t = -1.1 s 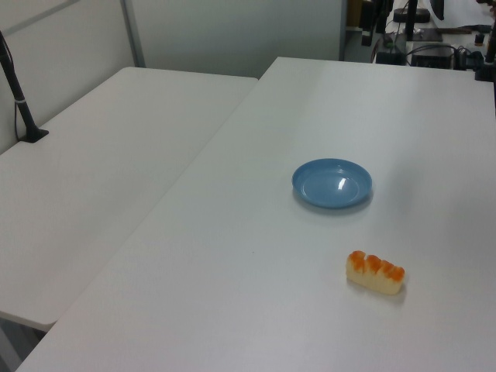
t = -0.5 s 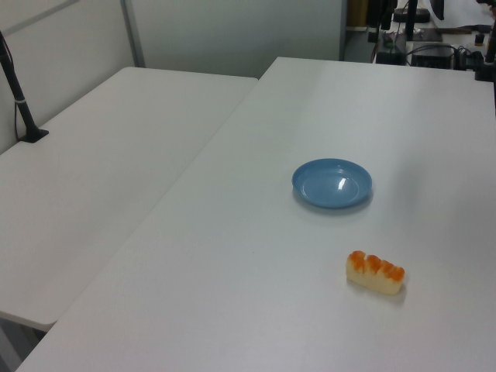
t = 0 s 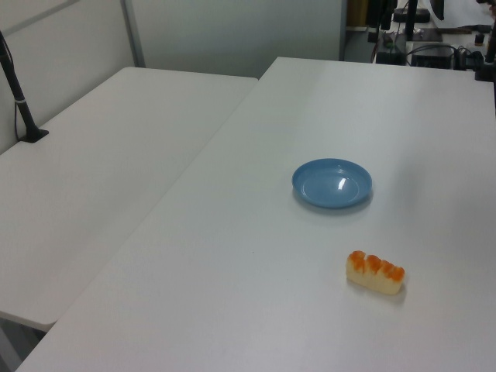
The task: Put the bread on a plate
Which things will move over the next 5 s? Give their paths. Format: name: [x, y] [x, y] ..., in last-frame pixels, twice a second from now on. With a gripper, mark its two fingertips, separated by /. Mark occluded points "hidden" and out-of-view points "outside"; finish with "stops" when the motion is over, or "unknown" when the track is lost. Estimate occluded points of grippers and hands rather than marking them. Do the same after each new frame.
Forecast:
orange-topped bread roll: [375, 273] [375, 273] [375, 273] [375, 273] [375, 273] [375, 273] [375, 274] [371, 266] [353, 209] [336, 165] [333, 173]
gripper: [385, 31]/[373, 44] [384, 35]/[372, 45] [382, 44]/[371, 53] [367, 81]/[359, 93] [368, 163]/[358, 183] [373, 223]/[360, 249] [374, 260]/[364, 290] [376, 279]/[372, 294] [355, 214]/[351, 224] [339, 170]/[332, 177] [338, 171]/[327, 183]

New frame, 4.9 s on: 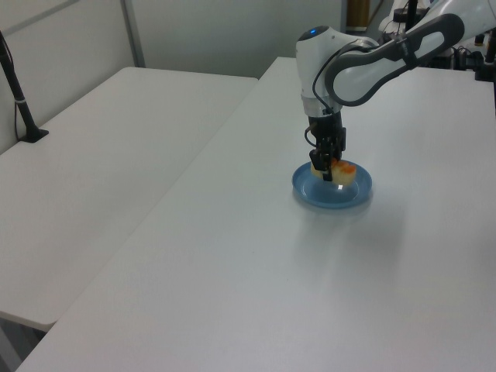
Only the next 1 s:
gripper: [337, 172]/[328, 182] [337, 160]/[321, 177] [345, 104]/[327, 119]

